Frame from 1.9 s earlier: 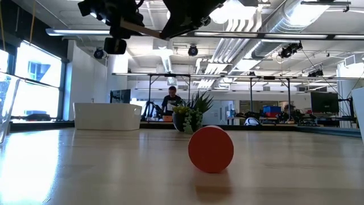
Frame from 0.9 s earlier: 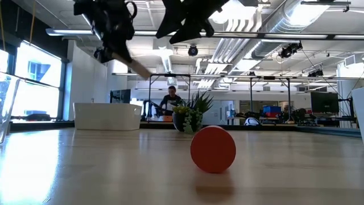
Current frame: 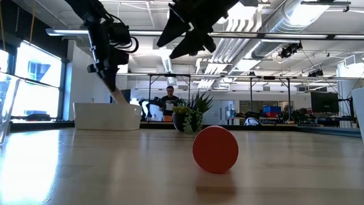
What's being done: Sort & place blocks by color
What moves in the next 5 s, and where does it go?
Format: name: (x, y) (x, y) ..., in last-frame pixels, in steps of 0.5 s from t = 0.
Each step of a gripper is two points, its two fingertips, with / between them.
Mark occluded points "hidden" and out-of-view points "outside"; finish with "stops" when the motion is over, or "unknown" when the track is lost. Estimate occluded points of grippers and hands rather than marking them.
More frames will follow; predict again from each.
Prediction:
red cylinder block: (215, 149) (212, 149) (213, 149) (212, 149) (212, 149) (212, 149) (205, 148) (165, 127) (144, 78) (139, 50) (143, 47)
robot's left gripper: (111, 90)/(113, 90) (109, 91)/(113, 90) (120, 79)/(125, 75) (124, 56)/(130, 47) (111, 33)/(118, 19) (107, 26)/(115, 12) (110, 28)/(119, 15) (120, 41)/(128, 30) (126, 48)/(133, 39) (135, 43)/(141, 33) (134, 47)/(140, 37)
robot's right gripper: (158, 46)/(169, 56) (162, 47)/(172, 59) (167, 31)/(165, 47) (199, 29)/(170, 41) (246, 73)/(191, 78) (253, 129)/(195, 123) (226, 157)/(203, 152) (176, 134)/(168, 130) (153, 87)/(154, 85) (145, 54)/(148, 54) (148, 53)/(151, 53)

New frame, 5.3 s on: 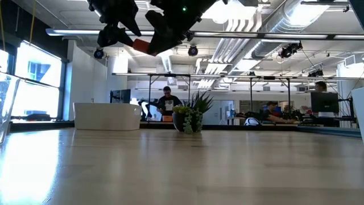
red cylinder block: (146, 47) (140, 43) (139, 40) (139, 38) (120, 37) (87, 37) (54, 37) hidden hidden hidden hidden
robot's left gripper: (135, 46)/(140, 37) (135, 47)/(139, 38) (135, 47)/(140, 34) (135, 46)/(140, 33) (138, 42)/(140, 35) (128, 45)/(130, 38) (61, 46)/(61, 39) outside outside outside outside
robot's right gripper: (149, 52)/(152, 52) (145, 49)/(149, 50) (145, 48)/(149, 49) (142, 42)/(146, 43) (141, 43)/(145, 44) (131, 36)/(143, 44) (135, 44)/(147, 53) (133, 39)/(144, 50) (132, 35)/(143, 47) (127, 22)/(138, 38) (141, 30)/(148, 43)

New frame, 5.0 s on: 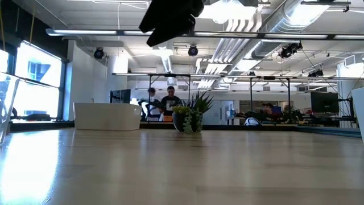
robot's left gripper: outside outside outside outside (77, 8)/outside (82, 38)/(71, 23) (88, 50)/(80, 37) (93, 55)/(88, 45) (94, 59)/(93, 50) stops
robot's right gripper: (141, 30)/(148, 43) (148, 41)/(154, 51) (125, 21)/(136, 36) (120, 18)/(134, 35) outside/(128, 10) outside (219, 0)/(224, 11) (257, 22)/(260, 35) (269, 42)/(268, 57) (272, 60)/(269, 74) (273, 67)/(270, 80)

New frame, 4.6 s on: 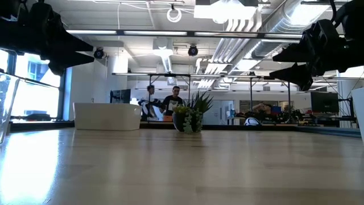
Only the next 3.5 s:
robot's right gripper: (272, 60)/(269, 75) (273, 67)/(270, 81) stops

